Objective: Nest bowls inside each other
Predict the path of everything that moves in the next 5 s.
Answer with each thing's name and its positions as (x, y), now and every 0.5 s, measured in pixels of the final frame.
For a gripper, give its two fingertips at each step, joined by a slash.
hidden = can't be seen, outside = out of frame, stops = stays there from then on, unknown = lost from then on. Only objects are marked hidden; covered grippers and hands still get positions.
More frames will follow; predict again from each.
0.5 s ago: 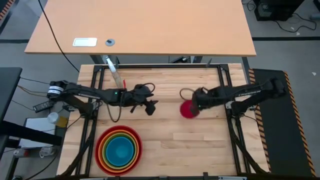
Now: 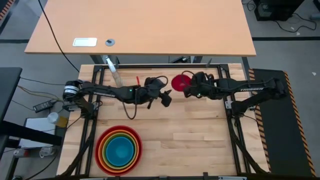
small pink bowl: (181, 83) (179, 80) (177, 77) (175, 74) (168, 78) (161, 82) (145, 103) (126, 133) (118, 151) (120, 151) (121, 151)
robot's left gripper: (165, 84)/(171, 89) (167, 78)/(174, 82) (169, 76)/(173, 79) (170, 75)/(170, 75) (170, 77)/(170, 78) (159, 75)/(159, 76) (144, 93)/(144, 93) (124, 127)/(124, 128) (116, 143)/(117, 143) (118, 142)/(118, 143) (116, 138)/(118, 146)
robot's right gripper: (191, 82)/(191, 82) (187, 75)/(187, 75) (185, 75)/(186, 74) (182, 77)/(184, 76) (181, 81)/(186, 78) (177, 81)/(182, 76) (176, 80)/(179, 74) (179, 78)/(183, 73) (179, 76)/(183, 71) (179, 77)/(182, 72) (178, 78)/(181, 74)

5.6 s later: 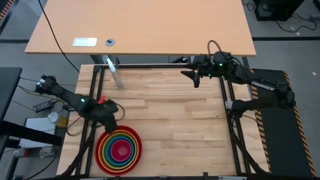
robot's left gripper: (114, 117)/(116, 121) (106, 92)/(108, 94) (111, 92)/(112, 92) (120, 94)/(121, 95) (119, 92)/(120, 93) stops
robot's right gripper: (180, 73)/(182, 67) (191, 73)/(193, 70) (194, 85)/(194, 84) (195, 88)/(195, 87) (194, 91)/(193, 90) stops

